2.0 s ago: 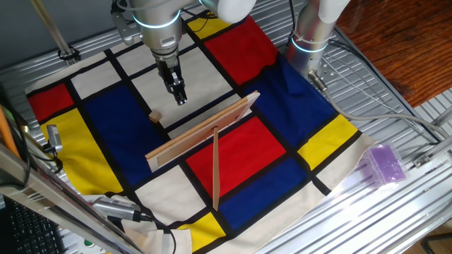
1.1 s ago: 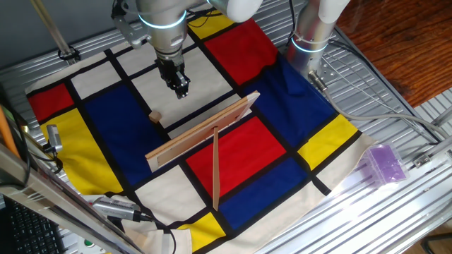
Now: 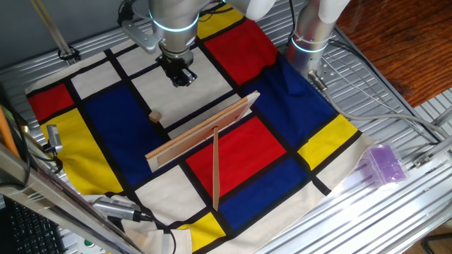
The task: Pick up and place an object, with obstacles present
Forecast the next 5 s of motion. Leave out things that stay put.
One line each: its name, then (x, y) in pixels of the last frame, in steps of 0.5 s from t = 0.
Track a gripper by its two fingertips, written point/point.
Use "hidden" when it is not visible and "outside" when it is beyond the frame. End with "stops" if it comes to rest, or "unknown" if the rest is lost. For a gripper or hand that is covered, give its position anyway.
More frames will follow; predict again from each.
small wooden cube: (155, 116) (155, 116) (155, 116) (155, 116) (155, 116) (155, 116) (155, 116) (155, 116) (155, 116) (156, 115) (159, 107)
gripper: (176, 85)/(176, 85) (175, 86)/(175, 86) (175, 86)/(175, 86) (175, 86)/(175, 86) (165, 93)/(163, 92) (152, 104)/(144, 100) (155, 117)/(141, 110) (158, 120)/(144, 112) (159, 119)/(150, 113) (157, 117)/(151, 114) (158, 111)/(152, 108)

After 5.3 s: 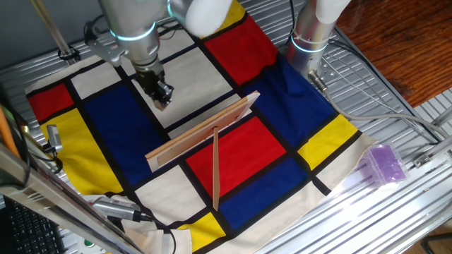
small wooden cube: (161, 103) (167, 97) (164, 96) (163, 95) (168, 93) (181, 96) (195, 101) stops
gripper: (162, 105)/(156, 102) (169, 98)/(163, 94) (165, 96)/(159, 92) (166, 95)/(159, 92) (166, 96)/(159, 93) (188, 94)/(181, 91) (198, 102)/(191, 98) stops

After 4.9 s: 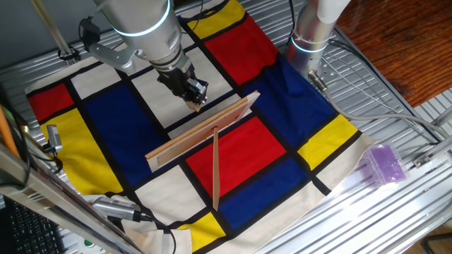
small wooden cube: (195, 104) (200, 107) (214, 119) (225, 135) (229, 150) (233, 165) (233, 164) (233, 164) (234, 176) (233, 191) (231, 196)
gripper: (198, 103)/(190, 100) (200, 103)/(192, 100) (215, 118)/(207, 114) (229, 142)/(222, 136) (234, 159)/(227, 154) (235, 166)/(228, 161) (236, 165)/(228, 160) (236, 165)/(228, 160) (235, 176)/(228, 171) (238, 196)/(231, 190) (235, 198)/(228, 193)

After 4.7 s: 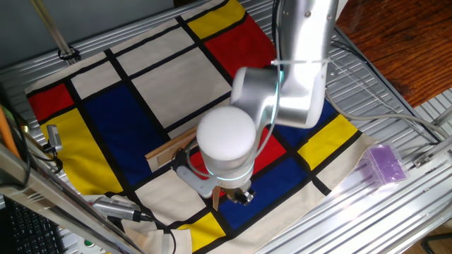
gripper: (237, 197)/(230, 192) (234, 201)/(227, 196) (232, 202)/(225, 197) (232, 202)/(225, 197) (237, 203)/(225, 195) (237, 184)/(234, 183) (232, 163)/(232, 163) (228, 158)/(228, 158) (228, 160)/(228, 160) (228, 160)/(228, 160) (226, 156)/(226, 156)

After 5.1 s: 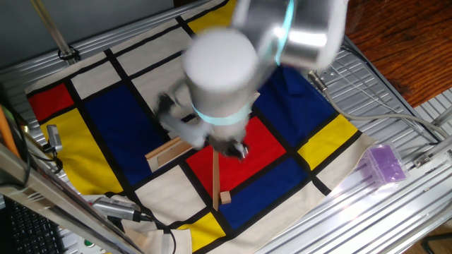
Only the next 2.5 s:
gripper: (224, 149)/(224, 149) (206, 123)/(206, 123) (188, 113)/(188, 113) (179, 116)/(179, 116) (178, 117)/(178, 117) (184, 116)/(184, 116)

